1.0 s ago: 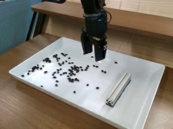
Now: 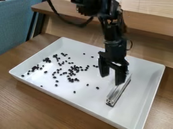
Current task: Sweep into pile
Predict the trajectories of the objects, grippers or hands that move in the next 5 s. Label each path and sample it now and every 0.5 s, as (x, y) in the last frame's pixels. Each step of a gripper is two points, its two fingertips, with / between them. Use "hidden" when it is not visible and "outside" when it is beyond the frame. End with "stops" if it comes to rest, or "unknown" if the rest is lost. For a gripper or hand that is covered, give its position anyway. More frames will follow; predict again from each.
silver aluminum bar: (119, 88) (119, 88) (120, 88) (122, 88) (120, 88) (109, 82) (96, 75) (85, 71) (72, 70) (67, 66) (64, 63)
black beans: (64, 69) (64, 69) (64, 69) (64, 69) (64, 69) (64, 69) (63, 68) (62, 67) (58, 66) (55, 64) (54, 64)
black robot gripper: (104, 76)/(119, 85) (106, 83)/(123, 90) (113, 86)/(131, 94) (118, 87)/(132, 94) (118, 86)/(127, 91) (108, 79)/(116, 85) (95, 72)/(102, 78) (83, 68)/(90, 73) (70, 67)/(78, 72) (65, 63)/(73, 67) (62, 61)/(70, 65)

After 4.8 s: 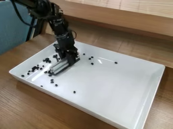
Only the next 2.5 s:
silver aluminum bar: (65, 64) (62, 63) (58, 62) (55, 62) stops
black beans: (55, 64) (53, 64) (51, 64) (49, 64) stops
black robot gripper: (64, 61)/(72, 65) (60, 61)/(68, 65) (57, 60)/(64, 65) (53, 59)/(61, 64) (49, 57)/(59, 61) (46, 54)/(58, 58)

